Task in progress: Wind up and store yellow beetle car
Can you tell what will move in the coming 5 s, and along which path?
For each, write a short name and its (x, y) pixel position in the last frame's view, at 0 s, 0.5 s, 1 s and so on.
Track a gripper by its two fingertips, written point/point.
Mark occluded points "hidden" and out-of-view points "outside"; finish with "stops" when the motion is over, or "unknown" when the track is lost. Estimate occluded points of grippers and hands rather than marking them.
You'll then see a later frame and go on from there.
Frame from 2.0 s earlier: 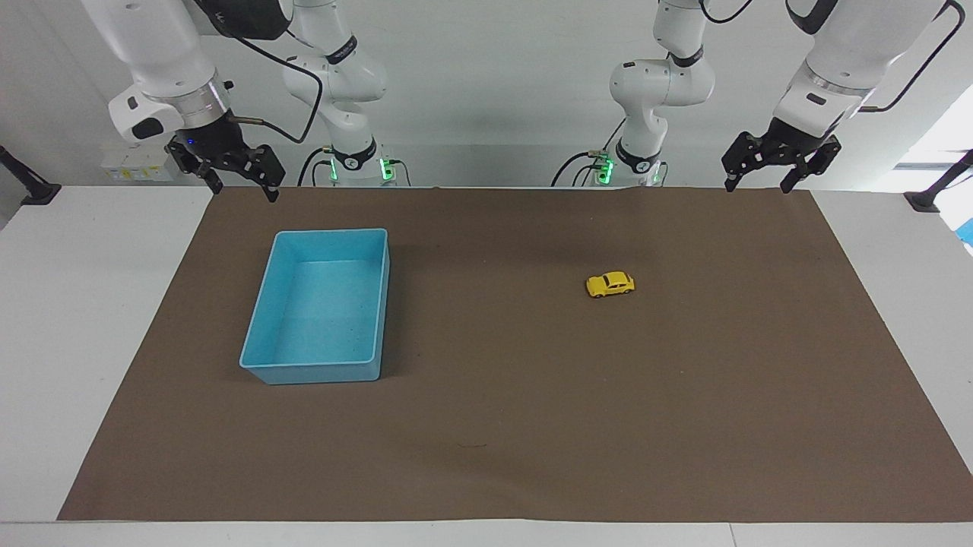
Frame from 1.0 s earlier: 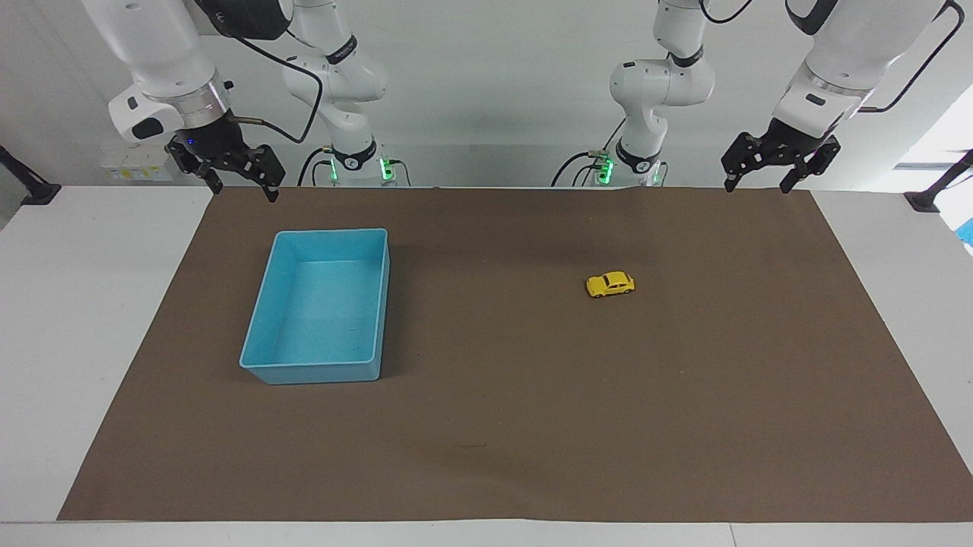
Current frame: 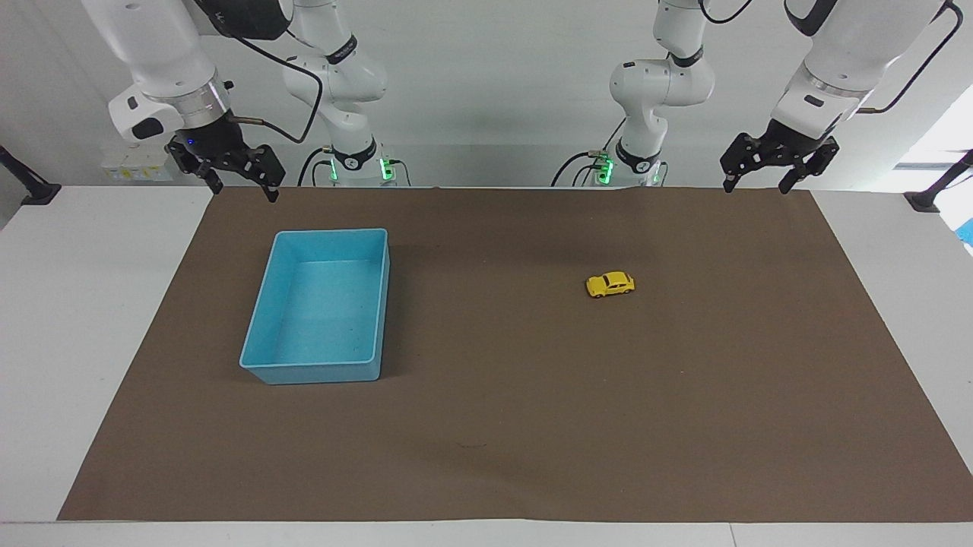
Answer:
robot's left gripper: (731, 187)/(783, 188) (730, 188)/(781, 188) (723, 192)/(773, 192) (693, 211)/(739, 204) (677, 230)/(712, 210) (674, 249)/(688, 217) (676, 268)/(670, 232) (670, 280)/(657, 245) (641, 290)/(629, 256) (619, 300)/(603, 268) (621, 299)/(605, 269)

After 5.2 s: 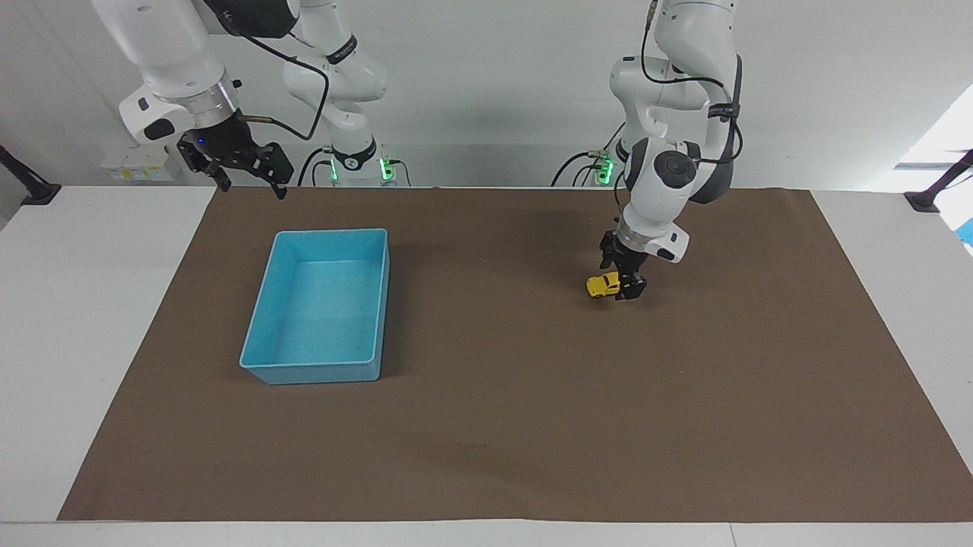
yellow toy beetle car: (610, 284) (610, 284) (610, 286) (615, 286) (635, 286) (642, 286) (619, 289) (549, 301) (461, 315) (433, 319) (433, 319)
robot's left gripper: (620, 299)/(605, 270) (619, 298)/(606, 273) (615, 294)/(607, 278) (616, 293)/(610, 278) (639, 292)/(633, 278) (648, 293)/(640, 279) (666, 299)/(653, 275) (676, 299)/(659, 264) stops
robot's right gripper: (228, 187)/(280, 194) (227, 187)/(279, 194) (227, 187)/(279, 194) (227, 187)/(279, 194) (227, 187)/(279, 194) (227, 187)/(279, 194) (227, 187)/(279, 194) (227, 187)/(279, 194) (224, 187)/(275, 194) (223, 188)/(275, 195) (243, 218)/(295, 223)

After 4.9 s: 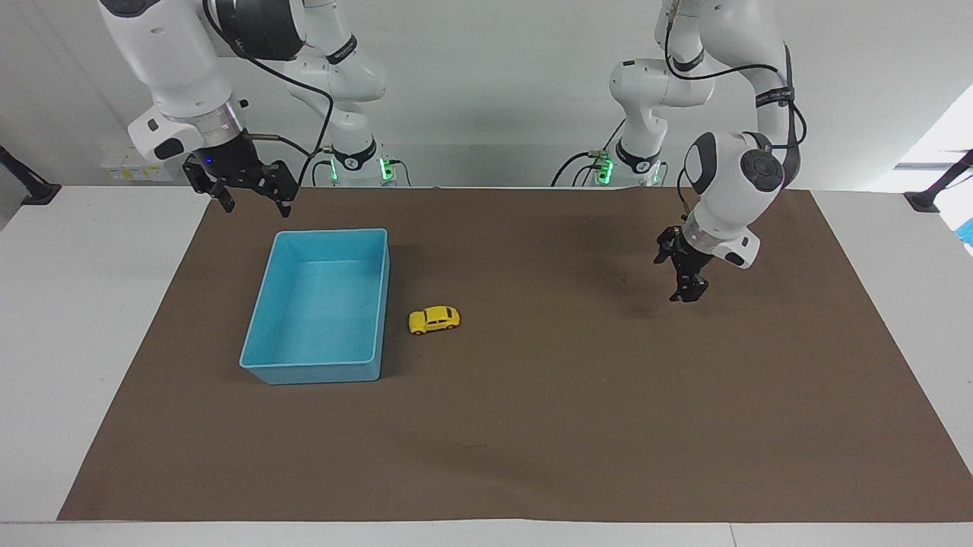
yellow toy beetle car: (433, 319) (433, 319) (433, 319) (433, 319) (433, 319) (433, 319) (435, 318) (427, 293) (398, 277) (358, 277) (333, 285)
robot's left gripper: (676, 299)/(660, 265) (692, 302)/(674, 267) (705, 292)/(699, 257) (703, 274)/(716, 245) (707, 251)/(736, 235) (718, 223)/(764, 219) (736, 184)/(788, 182) (736, 182)/(788, 180) (741, 172)/(793, 171) stops
robot's right gripper: (233, 209)/(285, 213) (283, 241)/(328, 255) (340, 257)/(369, 286) (388, 277)/(400, 314) (424, 292)/(427, 328) (432, 308)/(432, 332) (434, 309)/(434, 326) (425, 283)/(428, 300) (394, 259)/(405, 274) (353, 264)/(372, 274) (323, 276)/(345, 280)

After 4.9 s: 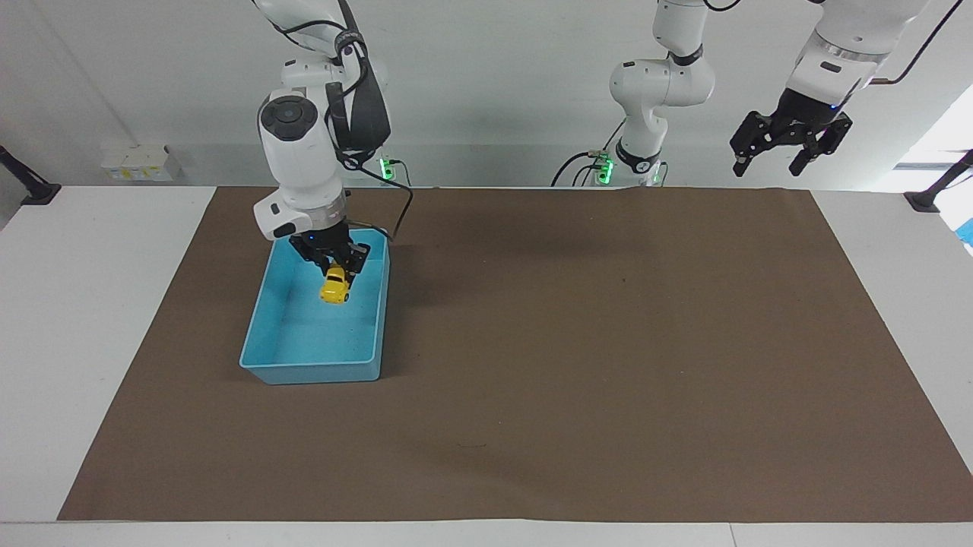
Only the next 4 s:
robot's right gripper: (328, 273)/(349, 279) (314, 283)/(335, 285) (320, 292)/(340, 293) (299, 284)/(341, 286) (258, 260)/(305, 264) (219, 215)/(270, 222) (202, 181)/(256, 189) stops

